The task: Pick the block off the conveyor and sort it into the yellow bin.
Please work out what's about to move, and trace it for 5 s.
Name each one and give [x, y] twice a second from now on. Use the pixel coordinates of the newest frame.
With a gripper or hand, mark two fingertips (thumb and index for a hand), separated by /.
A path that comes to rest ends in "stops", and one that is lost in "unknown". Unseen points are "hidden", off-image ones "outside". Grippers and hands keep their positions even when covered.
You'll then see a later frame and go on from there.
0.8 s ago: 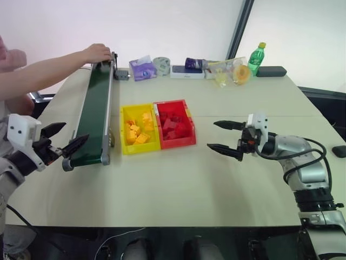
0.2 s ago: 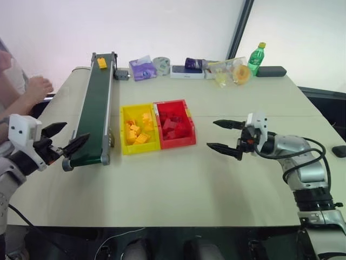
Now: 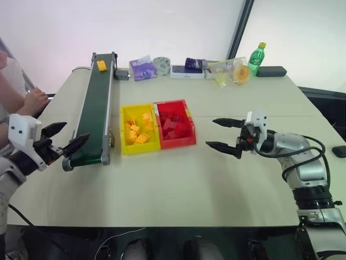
yellow toy block: [102, 66] [100, 73] [99, 81] [98, 90] [96, 100] [96, 109] [100, 109] [103, 109] [113, 112] [140, 114] [143, 131]
left gripper: [68, 122]/[90, 133] [66, 117]/[91, 125] [64, 117]/[93, 122] [66, 119]/[95, 121] [72, 119]/[101, 120] [80, 119]/[107, 120] [88, 114]/[110, 115] [96, 108]/[113, 110] [109, 108]/[123, 111] [135, 110]/[148, 113] [114, 99]/[135, 105]
right gripper: [212, 121]/[205, 142] [209, 121]/[202, 142] [204, 122]/[198, 144] [201, 123]/[195, 145] [200, 123]/[194, 146] stops
hand on the right: [45, 99]/[49, 101] [44, 104]/[49, 104] [44, 106]/[49, 105] [45, 107]/[50, 106] [44, 108]/[49, 106] [42, 109]/[48, 106] [41, 110]/[46, 107] [39, 110]/[44, 108] [44, 109]/[50, 107] [41, 110]/[47, 108] [39, 110]/[44, 108]

